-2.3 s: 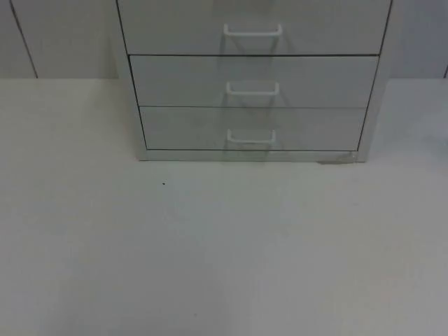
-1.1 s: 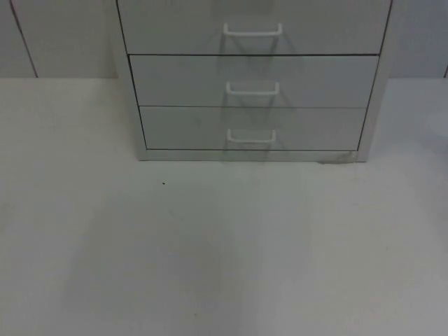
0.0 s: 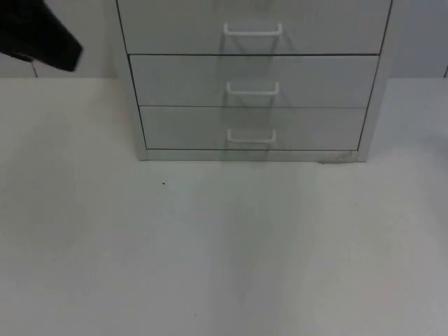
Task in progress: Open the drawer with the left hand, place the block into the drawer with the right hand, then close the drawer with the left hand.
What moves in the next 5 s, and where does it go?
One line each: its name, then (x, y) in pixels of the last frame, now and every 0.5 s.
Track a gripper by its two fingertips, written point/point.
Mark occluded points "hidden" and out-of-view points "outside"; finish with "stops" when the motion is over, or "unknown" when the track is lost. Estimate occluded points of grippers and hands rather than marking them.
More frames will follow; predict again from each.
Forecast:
white drawer with handle: (252, 129) (252, 129) (252, 129) (252, 129) (252, 129) (252, 129) (252, 129) (252, 134) (252, 140) (251, 152) (249, 174)
robot's left gripper: (41, 53)/(73, 61) (208, 117)/(221, 152) (240, 146)/(239, 182) (260, 140)/(259, 169) (252, 139)/(251, 166) (261, 139)/(261, 166) (255, 145)/(253, 168) (252, 156)/(251, 173) (254, 167)/(254, 170) (254, 211)/(254, 214) (247, 263)/(247, 266)

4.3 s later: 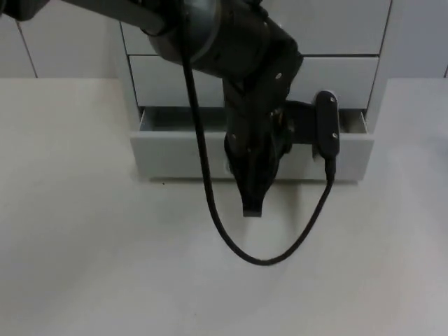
white drawer with handle: (252, 144) (250, 165) (250, 180) (252, 181) (252, 179) stops
robot's left gripper: (254, 191)/(254, 194) (246, 261)/(246, 264) (250, 269)/(250, 273) (254, 269)/(254, 293) (250, 252)/(253, 322) (245, 173)/(253, 245) (252, 73)/(278, 151) (235, 72)/(269, 146) outside outside outside

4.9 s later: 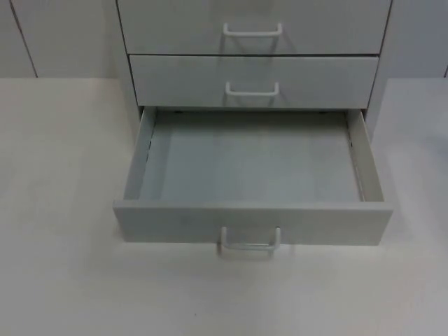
blue block: hidden hidden hidden hidden hidden hidden hidden hidden hidden (413, 95) (325, 135)
robot's right gripper: outside outside outside outside outside outside outside outside outside (388, 88)/(431, 80) (275, 125)/(314, 121)

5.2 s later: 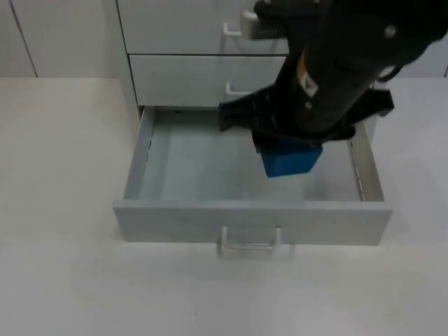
blue block: (290, 150) (280, 164) (269, 177) (265, 182) stops
robot's left gripper: outside outside outside outside outside outside outside outside outside outside (158, 112)/(182, 128)
robot's right gripper: (269, 145)/(306, 143) (253, 175)/(286, 172) (249, 184)/(282, 180) (254, 148)/(303, 143) (278, 115)/(335, 100) (308, 88)/(368, 67) (422, 120)/outside outside outside outside outside

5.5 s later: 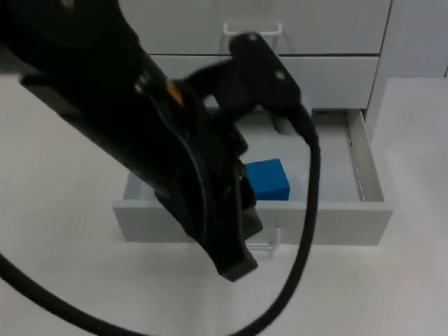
white drawer with handle: (253, 176) (253, 176) (253, 176) (253, 163) (253, 150) (253, 139) (252, 130) stops
blue block: (265, 182) (265, 182) (265, 182) (265, 155) (265, 128) hidden hidden hidden hidden hidden hidden
robot's left gripper: (237, 214)/(247, 235) (259, 205)/(259, 205) (259, 251)/(259, 251) (253, 233)/(253, 233) (251, 168)/(251, 168) (244, 144)/(244, 144) (235, 126)/(235, 126) (240, 113)/(240, 113) (271, 91)/(271, 91) (243, 19)/(243, 19) outside

